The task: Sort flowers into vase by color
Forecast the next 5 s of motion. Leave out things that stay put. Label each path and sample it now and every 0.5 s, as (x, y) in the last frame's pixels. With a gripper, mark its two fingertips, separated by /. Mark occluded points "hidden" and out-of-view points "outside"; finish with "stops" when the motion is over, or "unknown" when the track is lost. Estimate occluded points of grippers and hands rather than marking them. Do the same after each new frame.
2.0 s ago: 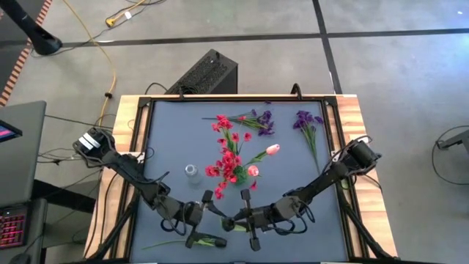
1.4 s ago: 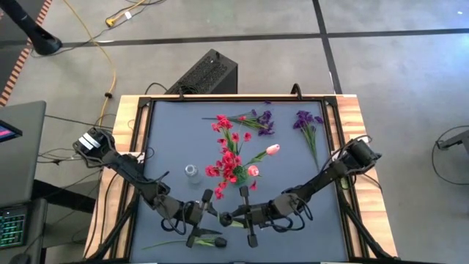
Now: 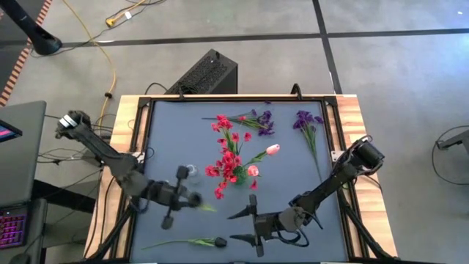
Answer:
black tulip: (196, 203) (190, 181) (185, 159) (183, 150) (190, 153) (196, 158) stops
robot's left gripper: (203, 204)/(203, 204) (189, 164)/(189, 164) (189, 162)/(189, 162) (191, 160)/(191, 160) (193, 162)/(193, 162) (194, 163)/(195, 166) (192, 163)/(192, 172) (180, 184)/(179, 192) (177, 227)/(173, 236) (185, 238)/(181, 248) (187, 237)/(184, 245)

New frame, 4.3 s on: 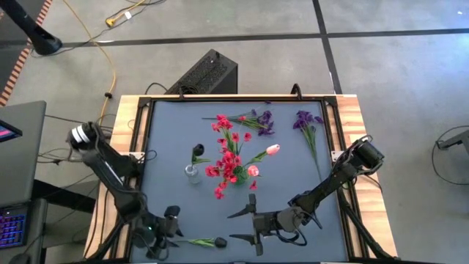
black tulip: (193, 242) (193, 242) (194, 241) (193, 233) (181, 222) (167, 211) (164, 214) (171, 223) (191, 230) (201, 231) (204, 232)
robot's left gripper: (183, 237)/(179, 247) (186, 236)/(183, 245) (188, 237)/(187, 241) (186, 233)/(186, 233) (181, 226)/(181, 226) (169, 201)/(169, 201) (167, 221)/(167, 221) (170, 222)/(170, 222) (190, 228)/(190, 228) (203, 231)/(203, 231) (204, 228)/(204, 228)
robot's right gripper: (230, 235)/(228, 217) (230, 235)/(228, 217) (230, 235)/(229, 217) (230, 235)/(229, 217) (231, 235)/(229, 217) (228, 230)/(227, 213) (231, 244)/(228, 227) (204, 245)/(203, 228) (196, 235)/(196, 218) (194, 235)/(195, 218) (194, 230)/(194, 220)

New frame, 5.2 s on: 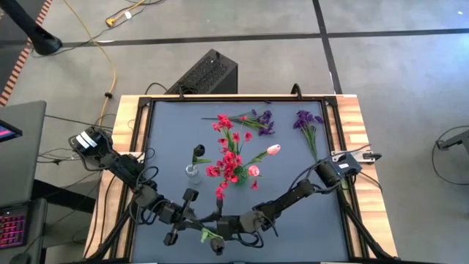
black tulip: (204, 231) (204, 234) (199, 227) (197, 225) (201, 219) (199, 219) (174, 195) (166, 164) (176, 158) (176, 166) (177, 174)
robot's left gripper: (204, 229)/(204, 229) (204, 230)/(203, 233) (207, 221)/(204, 229) (207, 218)/(204, 227) (206, 220)/(206, 220) (205, 221)/(205, 221) (188, 197)/(188, 197) (175, 162)/(175, 162) (182, 156)/(182, 156) (185, 162)/(185, 163) (185, 161)/(186, 170)
robot's right gripper: (194, 227)/(194, 222) (195, 226)/(195, 226) (200, 222)/(200, 221) (200, 221)/(200, 221) (200, 222)/(200, 220) (203, 223)/(204, 216) (219, 225)/(220, 213) (221, 229)/(222, 216) (221, 229)/(222, 217) (221, 230)/(222, 217) (241, 222)/(242, 210)

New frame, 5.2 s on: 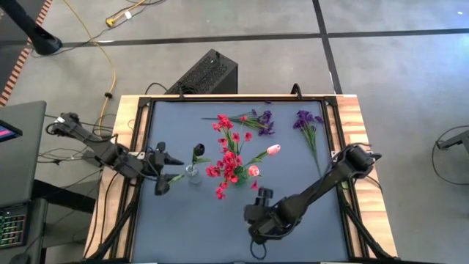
purple flower bunch: (310, 135) (310, 135) (310, 135) (310, 135) (310, 135) (310, 135) (308, 136) (295, 125) (269, 98) (240, 77) (213, 78)
robot's left gripper: (184, 164)/(184, 175) (177, 170)/(176, 180) (169, 144)/(172, 154) (170, 121)/(175, 131) (174, 114)/(179, 123) (176, 116)/(181, 125) (176, 117)/(180, 126) (174, 118)/(179, 127) (183, 119)/(187, 128) (186, 119)/(190, 129) (192, 110)/(197, 118)
robot's right gripper: (250, 217)/(252, 205) (271, 201)/(275, 190) (284, 188)/(288, 181) (296, 163)/(300, 159) (311, 148)/(317, 145) (312, 146)/(318, 143) (312, 149)/(318, 147) (302, 139)/(302, 138) (275, 106)/(275, 105) (241, 95)/(241, 94) (212, 92)/(212, 92)

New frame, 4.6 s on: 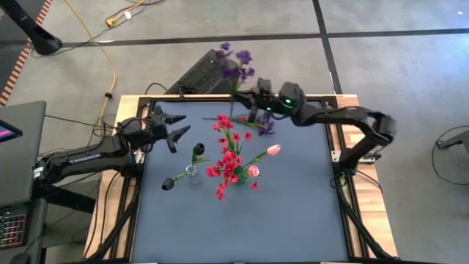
purple flower bunch: (234, 74) (207, 79) (205, 85) (202, 90) (199, 95) (189, 98) (178, 101) (169, 106) (170, 117) (170, 128) (169, 134)
red flower bunch: (230, 141) (230, 141) (230, 141) (230, 141) (230, 141) (233, 142) (237, 143) (240, 144) (240, 146) stops
robot's left gripper: (186, 117)/(190, 126) (194, 108)/(198, 117) (203, 112)/(206, 121) (208, 116)/(209, 124) (209, 121)/(209, 124) (209, 122)/(209, 122) (194, 115)/(194, 116) (184, 139)/(184, 139) (186, 155)/(186, 155) (186, 159)/(186, 159) (189, 162)/(189, 162)
robot's right gripper: (233, 94)/(233, 94) (208, 95)/(208, 95) (204, 99)/(204, 99) (202, 105)/(202, 104) (202, 109)/(202, 109) (202, 113)/(202, 110) (217, 119)/(217, 110) (226, 130)/(226, 120) (225, 140)/(224, 129) stops

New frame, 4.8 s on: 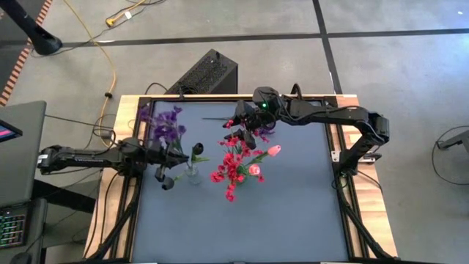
purple flower bunch: (171, 135) (167, 134) (163, 132) (165, 130) (166, 127) (173, 133) (184, 144) stops
red flower bunch: (240, 148) (240, 148) (240, 148) (240, 147) (240, 146) (240, 146) (241, 144) (244, 142) stops
robot's left gripper: (189, 159)/(188, 159) (190, 161)/(189, 163) (190, 161)/(189, 167) (191, 159)/(190, 166) (189, 158)/(188, 165) (189, 163)/(187, 170) (185, 161)/(183, 169) (182, 163)/(180, 170) (174, 155)/(173, 162) (169, 145)/(170, 153) (170, 143)/(170, 150)
robot's right gripper: (225, 138)/(224, 128) (225, 138)/(224, 128) (225, 138)/(224, 128) (226, 139)/(225, 129) (229, 142)/(228, 132) (230, 143)/(228, 132) (232, 143)/(231, 133) (245, 127)/(246, 118) (249, 109)/(252, 101) (246, 113)/(249, 106) (245, 125)/(248, 118)

